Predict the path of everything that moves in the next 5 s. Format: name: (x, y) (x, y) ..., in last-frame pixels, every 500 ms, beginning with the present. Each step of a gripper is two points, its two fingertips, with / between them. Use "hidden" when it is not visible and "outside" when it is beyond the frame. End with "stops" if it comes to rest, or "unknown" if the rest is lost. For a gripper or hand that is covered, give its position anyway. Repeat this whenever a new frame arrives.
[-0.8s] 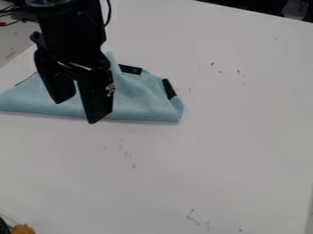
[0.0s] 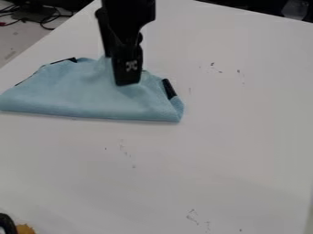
light blue cloth: (94, 93) (94, 93) (94, 93) (94, 93) (94, 93) (93, 94) (92, 95) (92, 96) (93, 93) (94, 96) (96, 101)
black robot gripper: (128, 83)/(115, 57) (125, 62)/(123, 41) (124, 55)/(129, 39) (127, 63)/(131, 46) (128, 73)/(134, 57) (127, 73)/(131, 61) (126, 73)/(129, 64) (125, 73)/(127, 68) (118, 63)/(119, 59) (114, 79)/(114, 75) (112, 114)/(111, 109)

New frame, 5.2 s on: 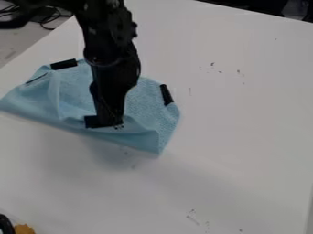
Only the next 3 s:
light blue cloth: (97, 104) (96, 110) (95, 116) (94, 123) stops
black robot gripper: (112, 128)/(110, 123) (108, 143)/(101, 133) (104, 159)/(93, 142) (100, 174)/(85, 151) (113, 140)/(96, 113) (140, 92)/(129, 67) (159, 88)/(142, 64)

